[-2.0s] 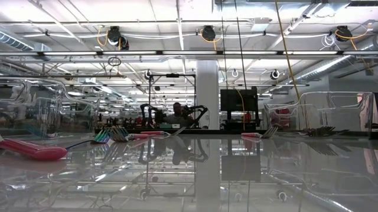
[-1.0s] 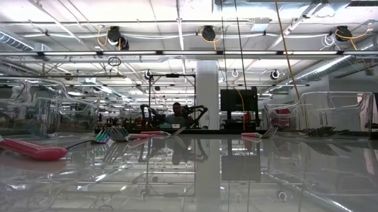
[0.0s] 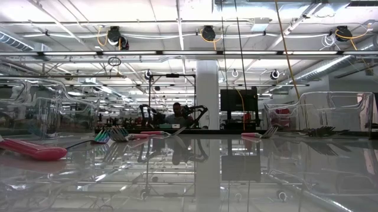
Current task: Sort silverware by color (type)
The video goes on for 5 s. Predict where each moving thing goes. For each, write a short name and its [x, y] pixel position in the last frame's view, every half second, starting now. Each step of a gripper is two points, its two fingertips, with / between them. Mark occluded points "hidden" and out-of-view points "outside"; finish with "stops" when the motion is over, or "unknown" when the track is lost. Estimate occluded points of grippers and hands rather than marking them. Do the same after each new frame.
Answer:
iridescent metal fork: hidden hidden hidden hidden hidden hidden hidden hidden hidden [71, 19] [66, 48]
robot's left gripper: outside outside outside outside outside outside outside outside outside [92, 7]/[92, 7] [84, 50]/[84, 50]

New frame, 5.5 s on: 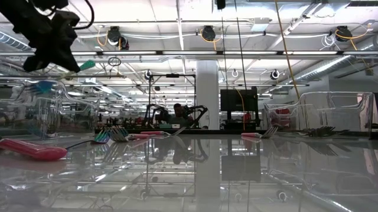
iridescent metal fork: [61, 78] [59, 95] [60, 108] [59, 114] [54, 124] [47, 132] stops
robot's left gripper: [79, 73]/[79, 73] [80, 86]/[80, 86] [80, 99]/[80, 99] [78, 108]/[78, 108] [77, 112]/[79, 110] [78, 110]/[81, 108] [97, 67]/[99, 64] [112, 59]/[114, 57] [139, 61]/[142, 59] [143, 78]/[154, 74] [145, 89]/[157, 86]
robot's right gripper: outside outside outside outside outside outside outside outside outside outside/[251, 1] outside/[247, 2]

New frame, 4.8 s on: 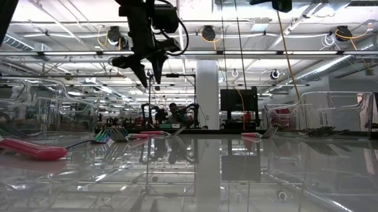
pink-handled fork: [129, 136] [129, 136] [129, 136] [129, 136] [129, 136] [130, 136] [135, 136] stops
silver metal fork: [136, 134] [136, 134] [136, 134] [136, 134] [136, 134] [136, 134] [138, 134] [158, 113] [180, 76] [200, 31] [212, 8]
robot's left gripper: [146, 88]/[158, 84] [142, 99]/[153, 98] [139, 121]/[150, 122] [139, 127]/[152, 128] [137, 135]/[150, 136] [144, 136]/[149, 137] [147, 137]/[148, 137] [160, 124]/[160, 124] [193, 65]/[193, 65] [202, 17]/[202, 17] [211, 2]/[211, 2]
robot's right gripper: outside/[250, 2] outside outside/[241, 3] outside/[241, 3] outside outside outside outside [260, 9]/[265, 18] [252, 7]/[258, 16] outside/[227, 9]

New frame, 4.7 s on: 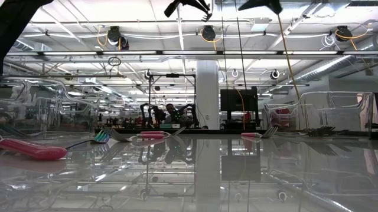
silver metal fork: [209, 13] [214, 5] hidden hidden hidden hidden hidden hidden hidden hidden hidden
robot's left gripper: [207, 10]/[208, 10] outside outside outside outside outside outside outside outside outside outside
robot's right gripper: [233, 0]/[239, 10] outside/[225, 8] outside/[223, 8] outside/[218, 7] [217, 5]/[217, 6] outside outside outside outside stops

